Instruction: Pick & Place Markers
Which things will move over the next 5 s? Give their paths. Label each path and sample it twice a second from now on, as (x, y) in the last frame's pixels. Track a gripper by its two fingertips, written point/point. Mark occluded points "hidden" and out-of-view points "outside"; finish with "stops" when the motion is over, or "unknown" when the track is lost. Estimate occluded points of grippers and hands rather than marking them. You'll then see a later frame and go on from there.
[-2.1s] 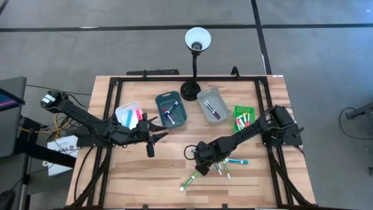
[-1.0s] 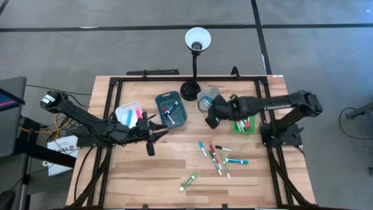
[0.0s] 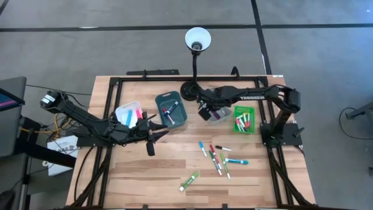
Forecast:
thin red marker: (216, 157) (216, 157) (216, 157) (216, 157) (216, 157) (215, 157) (214, 156) (213, 156) hidden hidden (209, 110)
thin dark green marker: (216, 163) (216, 163) (216, 163) (215, 163) (214, 163) (212, 164) (211, 165) (209, 166) (209, 166) (210, 165) (213, 164)
short blue-capped marker: (203, 149) (203, 149) (203, 149) (203, 149) (203, 148) (202, 149) (198, 151) (195, 153) stops
robot's right gripper: (211, 107)/(211, 107) (209, 110)/(209, 110) (210, 124)/(212, 122) (216, 145)/(217, 142) (218, 159)/(220, 157) (217, 158)/(218, 155) (212, 159)/(214, 157) (211, 159)/(212, 157) (208, 140)/(209, 140) (211, 105)/(212, 105) (209, 109)/(210, 108)

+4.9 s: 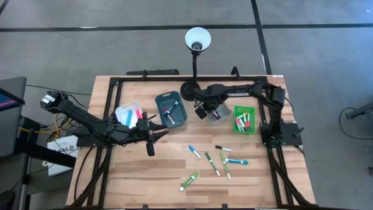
thin dark green marker: (212, 164) (215, 162) (218, 161) (220, 160) hidden hidden (220, 160) (220, 160) (219, 161) (214, 164) (209, 165)
robot's left gripper: (168, 127)/(169, 131) (168, 127)/(169, 131) (168, 127)/(169, 131) (168, 127)/(169, 131) (168, 127)/(169, 131) (168, 127)/(169, 131) (168, 125)/(169, 129) (171, 123)/(172, 127) (181, 132)/(181, 135) stops
robot's right gripper: (209, 110)/(211, 109) (210, 111)/(212, 108) (212, 112)/(216, 108) (215, 133)/(219, 128) (215, 152)/(219, 148) (218, 160)/(222, 156) (232, 156)/(235, 153) (228, 154)/(231, 151) (222, 159)/(225, 156) (223, 157)/(224, 156) (213, 142)/(214, 142)

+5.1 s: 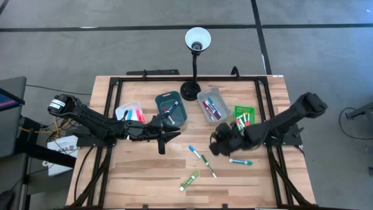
thick green marker: (189, 181) (189, 181) (189, 181) (189, 181) (189, 181) (189, 181) (189, 181) (189, 181) (189, 181) (188, 177) (178, 141)
robot's left gripper: (180, 129)/(181, 133) (180, 129)/(181, 133) (180, 130)/(181, 133) (179, 145)/(178, 149) (182, 168)/(181, 172) (190, 173)/(190, 177) (191, 177)/(191, 183) (190, 176)/(191, 183) (188, 176)/(189, 183) (187, 173)/(188, 175) (180, 138)/(181, 140)
robot's right gripper: (213, 136)/(213, 136) (213, 97)/(214, 96) (210, 103)/(211, 103) (206, 106)/(210, 103) (207, 126)/(209, 122) (211, 137)/(212, 133) (212, 145)/(213, 140) (211, 150)/(211, 146) stops

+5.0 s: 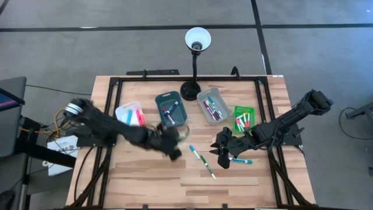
thick green marker: (178, 141) (170, 108) stops
thick teal marker: (241, 160) (241, 161) (241, 160) (241, 160) (241, 160) (241, 160) (241, 160) (239, 158) (232, 157) (206, 142) (191, 139)
robot's left gripper: (180, 138)/(181, 140) (166, 108)/(168, 110) (168, 106)/(169, 108) (164, 103)/(167, 105) (169, 107)/(172, 110) (170, 107)/(172, 110) (170, 109)/(172, 113) (172, 112)/(173, 115) (173, 114)/(174, 118) (183, 142)/(182, 147) (187, 134)/(187, 141)
robot's right gripper: (210, 152)/(211, 147) (210, 151)/(210, 147) (209, 149)/(210, 144) (208, 146)/(209, 142) (208, 147)/(209, 143) (229, 167)/(230, 163) (246, 163)/(247, 159) (243, 164)/(245, 160) (242, 161)/(242, 160) (206, 151)/(207, 149) (191, 142)/(192, 140)

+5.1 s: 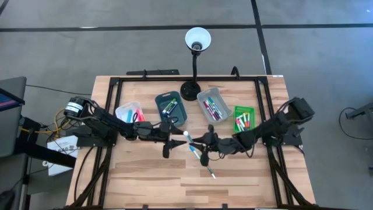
thick teal marker: (189, 139) (180, 141) (179, 131) (175, 116) (175, 108) (178, 110) stops
robot's left gripper: (187, 134)/(187, 141) (187, 133)/(187, 140) (187, 133)/(187, 135) (182, 108)/(183, 109) (174, 105)/(176, 106) (171, 105)/(175, 108) (179, 114)/(180, 119) (177, 126)/(178, 132) (173, 129)/(174, 134) stops
robot's right gripper: (190, 143)/(191, 141) (181, 144)/(181, 142) (181, 143)/(182, 139) (185, 146)/(187, 138) (185, 146)/(187, 138) (188, 150)/(189, 142) (217, 151)/(220, 144) (219, 151)/(222, 144) (218, 148)/(218, 147) (223, 128)/(224, 127) (237, 122)/(238, 121)

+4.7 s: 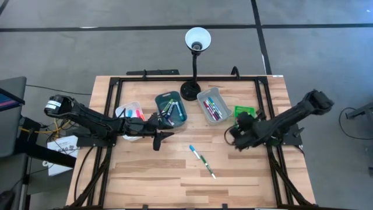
thin dark green marker: (207, 167) (207, 167) (207, 167) (207, 167) (207, 167) (207, 167) (208, 167) (210, 166) (214, 164) (218, 163) (223, 162)
short blue-capped marker: (195, 152) (195, 152) (195, 152) (195, 152) (195, 152) (195, 152) hidden hidden hidden (239, 125) hidden
robot's left gripper: (173, 128)/(174, 133) (174, 128)/(174, 133) (176, 148)/(175, 153) (193, 153)/(192, 158) (193, 147)/(192, 152) (187, 141)/(186, 146) (182, 140)/(181, 144) stops
robot's right gripper: (241, 118)/(242, 118) (237, 121)/(239, 120) (236, 123)/(239, 121) (231, 123)/(237, 118) (213, 131)/(217, 127) (193, 149)/(196, 144) (191, 151)/(194, 146) (192, 148)/(193, 147) (214, 131)/(214, 130) (239, 120)/(240, 120) (238, 119)/(241, 118)

